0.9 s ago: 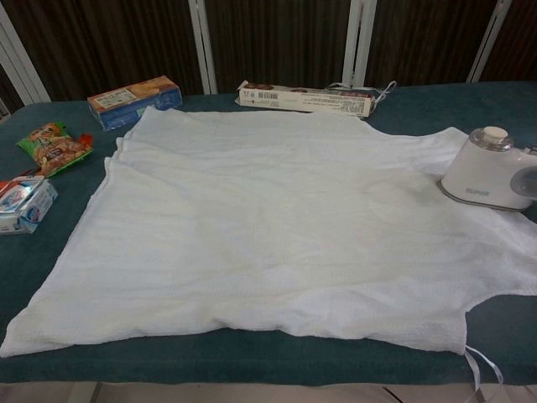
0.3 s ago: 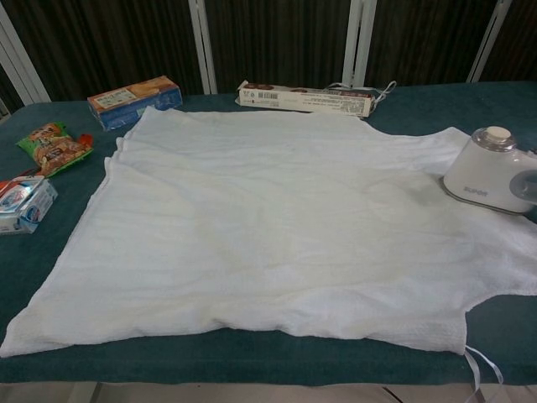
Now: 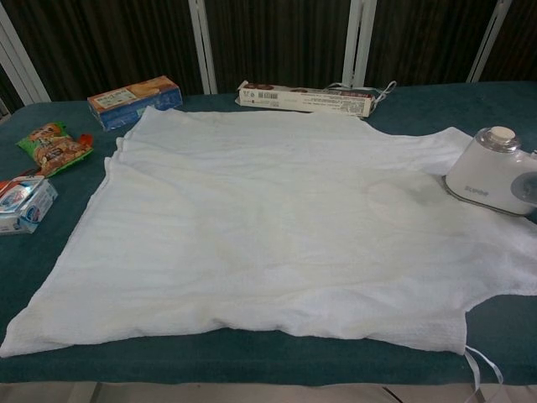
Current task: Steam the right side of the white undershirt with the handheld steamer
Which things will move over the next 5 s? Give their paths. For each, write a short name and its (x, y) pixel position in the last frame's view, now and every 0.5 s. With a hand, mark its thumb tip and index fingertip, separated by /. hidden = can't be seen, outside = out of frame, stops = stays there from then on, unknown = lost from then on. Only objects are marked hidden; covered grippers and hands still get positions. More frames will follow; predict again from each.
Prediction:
white handheld steamer: (513, 179) (518, 184) (530, 197) (535, 205) (533, 193) (494, 144) (414, 139) (367, 173) (365, 200) (378, 207) (415, 150)
right robot hand: outside outside outside outside outside (502, 141)/(512, 107) (425, 144)/(430, 114) (378, 177)/(376, 148) (381, 203)/(374, 172) (395, 210)/(387, 178) (424, 154)/(424, 125)

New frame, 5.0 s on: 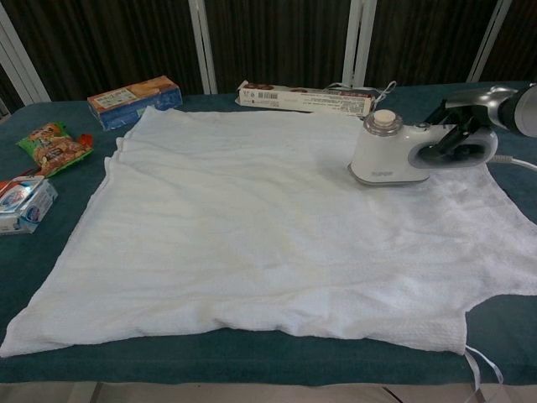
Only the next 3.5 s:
white handheld steamer: (415, 150) (415, 175) (422, 213) (454, 187) (485, 160) (522, 173) (535, 183) (534, 188)
right robot hand: (424, 154)/(424, 125) (426, 178)/(420, 149) (438, 214)/(424, 181) (468, 188)/(460, 156) (489, 160)/(488, 129) outside outside outside

